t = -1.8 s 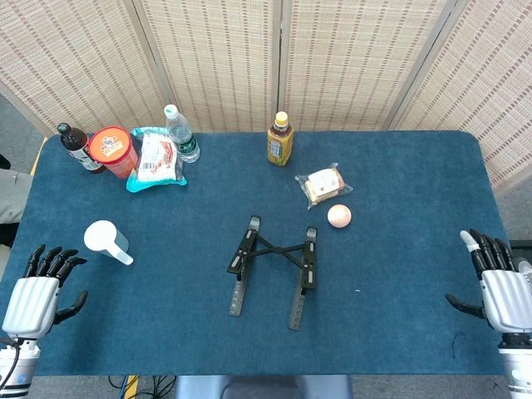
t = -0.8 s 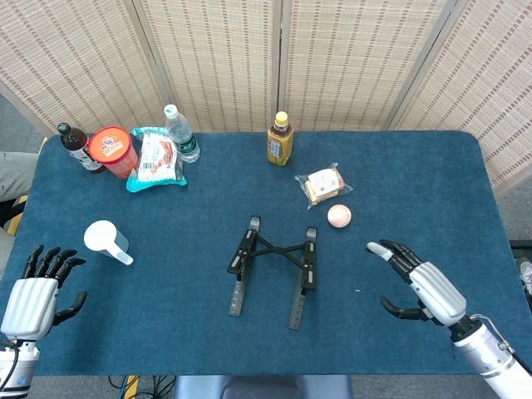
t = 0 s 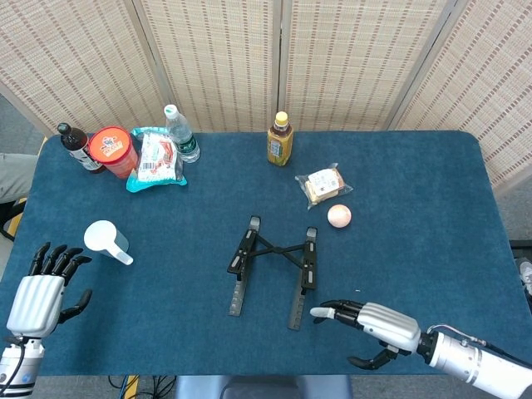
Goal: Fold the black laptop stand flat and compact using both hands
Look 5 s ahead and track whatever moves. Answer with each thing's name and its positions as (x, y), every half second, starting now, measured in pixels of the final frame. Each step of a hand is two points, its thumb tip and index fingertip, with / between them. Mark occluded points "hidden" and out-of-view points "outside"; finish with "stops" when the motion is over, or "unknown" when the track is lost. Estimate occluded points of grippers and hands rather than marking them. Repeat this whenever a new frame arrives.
black folding laptop stand: (274, 268) (274, 268) (273, 267) (274, 263) (277, 251) stops
left robot hand: (91, 290)/(91, 259) (98, 291)/(100, 260) (100, 291)/(102, 261) (94, 294)/(97, 263) (92, 295)/(94, 264) (91, 296)/(92, 264) (93, 295)/(94, 265) (89, 297)/(91, 266) (87, 297)/(88, 266) stops
right robot hand: (348, 359)/(311, 312) (328, 351)/(291, 308) (310, 330)/(276, 289) (297, 288)/(270, 244) (295, 263)/(274, 216) (299, 270)/(276, 224) (308, 280)/(287, 236) (306, 274)/(287, 233) (305, 271)/(287, 231) (292, 284)/(266, 237) (264, 292)/(232, 237)

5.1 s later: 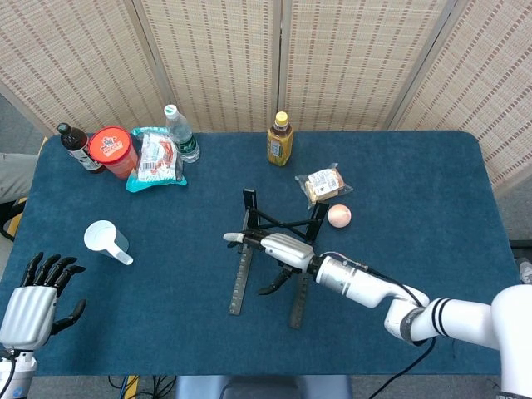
black folding laptop stand: (278, 249) (278, 249) (278, 249) (278, 248) (278, 249) (278, 249) (278, 249) (274, 260) (273, 267) stops
left robot hand: (84, 300)/(86, 268) (83, 300)/(85, 269) (81, 302)/(81, 271) (77, 303)/(77, 272) (79, 302)/(80, 270) (86, 298)/(87, 267) (92, 295)/(94, 264) (92, 293)/(96, 262) (109, 281)/(116, 250) (140, 267)/(153, 237) (174, 255)/(192, 226)
right robot hand: (258, 293)/(224, 237) (237, 282)/(209, 228) (235, 275)/(213, 224) (234, 267)/(215, 216) (235, 273)/(211, 218) (297, 255)/(280, 186) (318, 249)/(306, 179) (316, 278)/(294, 211) (331, 287)/(304, 221) (345, 287)/(313, 227) (341, 281)/(302, 236)

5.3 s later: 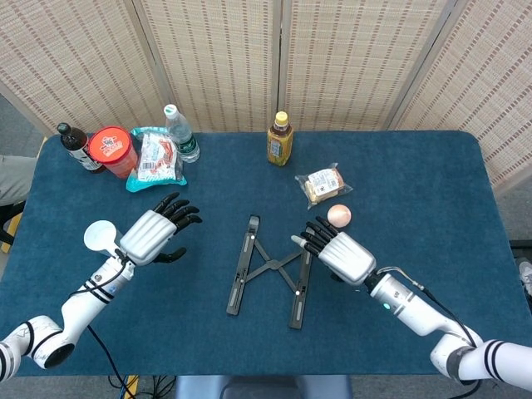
black folding laptop stand: (272, 271) (272, 271) (264, 269) (252, 267) (247, 266) stops
left robot hand: (185, 249)/(202, 220) (175, 248)/(190, 218) (173, 249)/(188, 218) (172, 247)/(186, 217) (180, 248)/(197, 212) (191, 252)/(210, 211) (199, 256)/(218, 214) (207, 258)/(224, 216) (211, 258)/(227, 216) stops
right robot hand: (332, 276)/(292, 238) (309, 263)/(278, 234) (298, 262)/(265, 233) (287, 259)/(253, 227) (289, 264)/(252, 231) (291, 273)/(253, 240) (287, 278)/(249, 248) (284, 283)/(248, 255) (283, 282)/(247, 254) (280, 283)/(241, 256) (275, 283)/(235, 255)

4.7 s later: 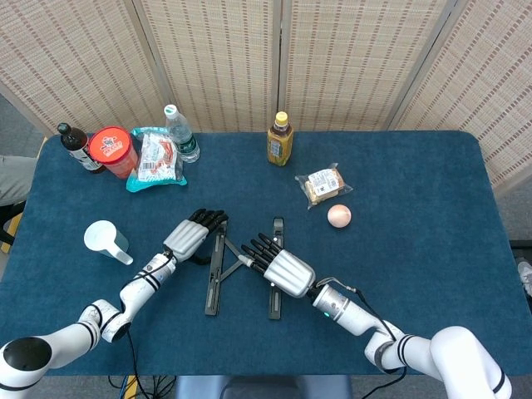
left robot hand: (212, 259)/(228, 217) (215, 260)/(231, 218) (219, 261)/(236, 219) (214, 260)/(230, 217) (191, 249)/(202, 203) (176, 244)/(183, 197) (166, 240)/(170, 192) stops
right robot hand: (278, 283)/(239, 257) (273, 282)/(232, 254) (266, 281)/(224, 251) (262, 282)/(220, 257) (259, 287)/(222, 274) (258, 287)/(217, 282) (258, 288)/(213, 289) (260, 288)/(212, 290) (260, 288)/(211, 290) (255, 287)/(208, 291) (251, 285)/(216, 285)

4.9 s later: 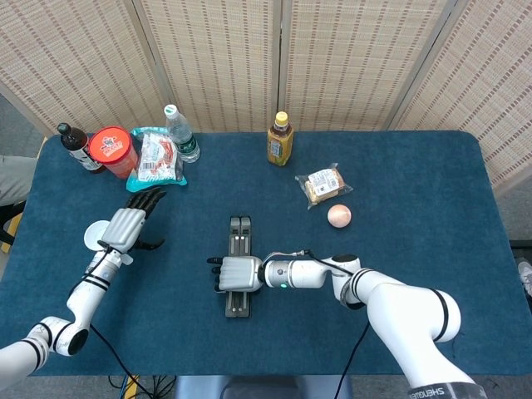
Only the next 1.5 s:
left robot hand: (165, 239)/(165, 192) (164, 238)/(167, 190) (132, 240)/(130, 191) (92, 257)/(81, 206)
right robot hand: (250, 287)/(217, 289) (253, 280)/(210, 268) (310, 252)/(277, 217) (396, 246)/(385, 196)

